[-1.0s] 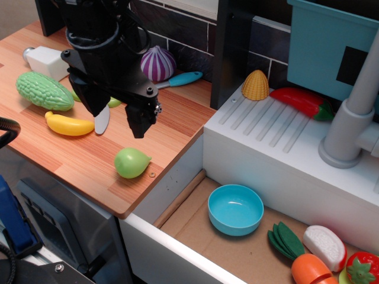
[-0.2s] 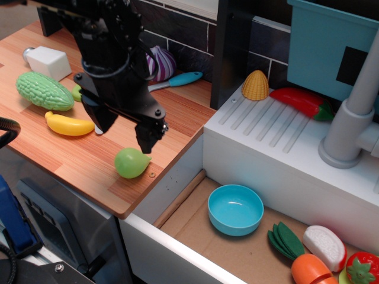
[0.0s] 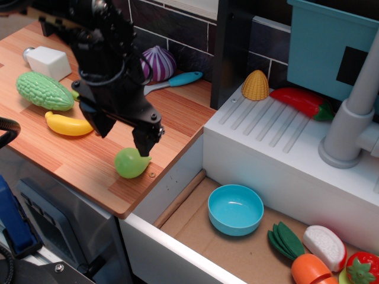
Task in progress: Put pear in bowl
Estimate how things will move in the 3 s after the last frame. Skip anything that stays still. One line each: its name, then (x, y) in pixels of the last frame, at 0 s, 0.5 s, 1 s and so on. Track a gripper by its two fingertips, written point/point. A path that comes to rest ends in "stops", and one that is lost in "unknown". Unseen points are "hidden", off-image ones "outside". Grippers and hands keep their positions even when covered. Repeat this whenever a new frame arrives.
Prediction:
green toy pear: (131, 163) (131, 163) (131, 163) (138, 163) (192, 159) (217, 174) (224, 201)
black robot gripper: (103, 137)/(144, 156) (106, 150)/(144, 169) (107, 165)/(142, 183) (118, 168)/(149, 183) (171, 161)/(204, 180) (198, 160)/(235, 179) (210, 157)/(250, 179)

